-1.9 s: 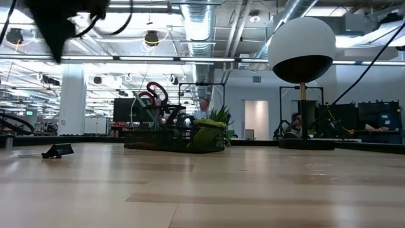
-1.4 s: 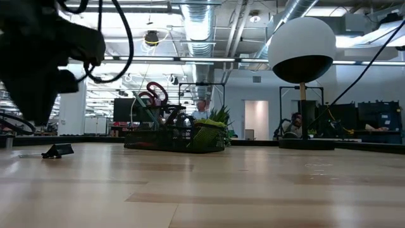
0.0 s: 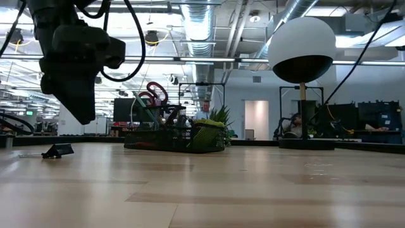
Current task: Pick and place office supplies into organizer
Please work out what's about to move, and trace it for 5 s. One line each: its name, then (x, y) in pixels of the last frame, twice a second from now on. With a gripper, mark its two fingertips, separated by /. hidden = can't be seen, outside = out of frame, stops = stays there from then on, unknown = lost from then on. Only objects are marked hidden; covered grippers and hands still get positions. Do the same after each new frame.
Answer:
black binder clip: (58, 151) (58, 151) (58, 151) (58, 151) (58, 151) (110, 124) (154, 118) (156, 131) (148, 139) stops
robot's left gripper: (87, 124)/(92, 120) (49, 128)/(42, 123) (65, 136)/(44, 135) (75, 136)/(55, 134) (64, 163)/(44, 167) (85, 149)/(77, 150) (164, 104)/(166, 105) (155, 126)/(159, 127) (149, 132)/(152, 134) (135, 83)/(137, 78) (68, 17)/(72, 5)

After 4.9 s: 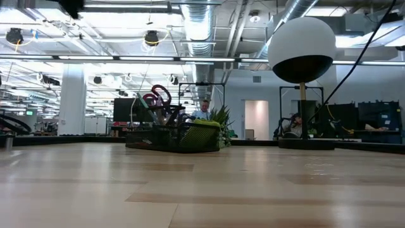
robot's left gripper: (81, 24)/(86, 15) (44, 49)/(49, 32) outside outside outside outside outside outside outside outside outside

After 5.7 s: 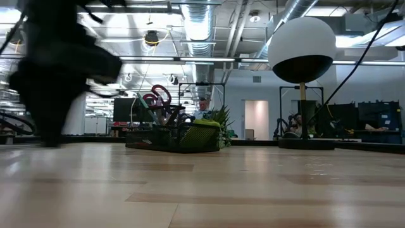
black binder clip: (49, 142) (113, 127) (153, 122) (152, 136) stops
robot's left gripper: (38, 147)/(47, 148) (131, 131)/(136, 134) (154, 117)/(157, 120) (159, 117)/(159, 122) (124, 52)/(125, 52) outside outside outside outside outside (101, 11)/outside
robot's right gripper: outside outside outside outside outside outside outside outside outside outside (331, 1)/(326, 9)

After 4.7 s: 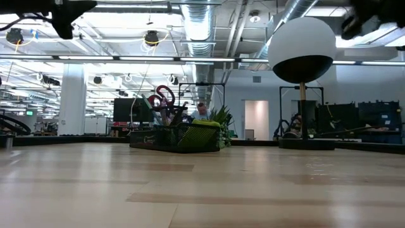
robot's left gripper: (98, 2)/outside (104, 19)/(99, 2) (108, 45)/(103, 30) (107, 58)/(104, 45) stops
robot's right gripper: outside (329, 9)/(323, 16) (323, 30)/(319, 36) (323, 34)/(318, 40) stops

